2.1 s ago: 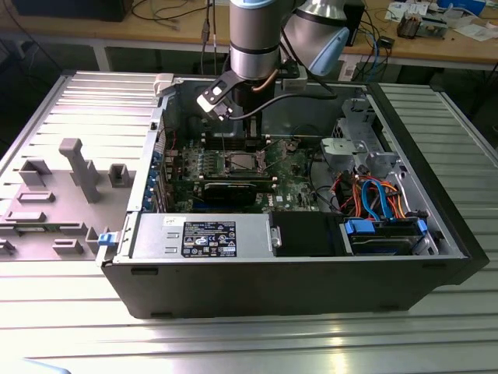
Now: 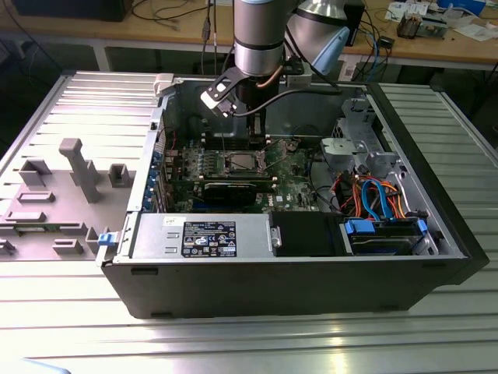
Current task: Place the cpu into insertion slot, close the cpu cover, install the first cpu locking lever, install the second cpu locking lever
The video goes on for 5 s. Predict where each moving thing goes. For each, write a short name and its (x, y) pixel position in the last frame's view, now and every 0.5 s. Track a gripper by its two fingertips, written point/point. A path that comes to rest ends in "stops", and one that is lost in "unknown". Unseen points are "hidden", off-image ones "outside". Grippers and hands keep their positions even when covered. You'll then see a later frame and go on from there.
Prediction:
gripper: (253, 153)/(253, 153) (253, 153)/(253, 153) (253, 152)/(253, 152) (254, 147)/(254, 147) (257, 147)/(257, 147) (263, 147)/(263, 147) (265, 147)/(265, 147) stops

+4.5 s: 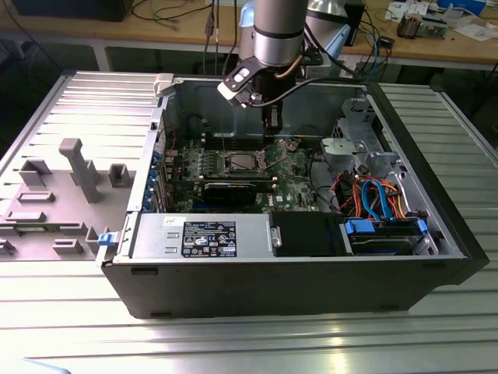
gripper: (267, 147)/(267, 147) (268, 147)/(268, 147) (268, 146)/(268, 146) (270, 146)/(270, 145) (280, 146)/(280, 146) (286, 146)/(286, 146) (290, 147)/(290, 147) (294, 149)/(294, 149) stops

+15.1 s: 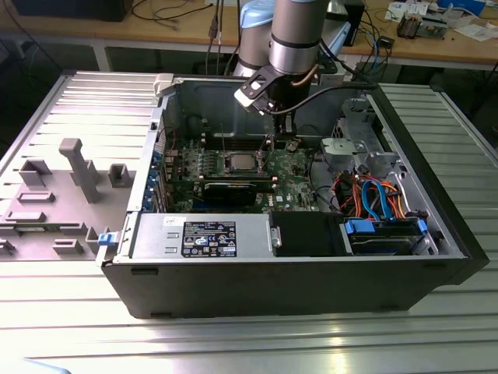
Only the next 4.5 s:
metal CPU socket cover: (265, 150) (264, 150) (264, 150) (263, 149) (263, 149) (262, 149) (261, 149) (261, 149) (259, 149) (254, 150)
gripper: (277, 151)/(277, 151) (276, 151)/(276, 151) (275, 151)/(275, 151) (274, 151)/(274, 151) (273, 151)/(273, 151) (272, 151)/(272, 151) (271, 151)/(271, 151) stops

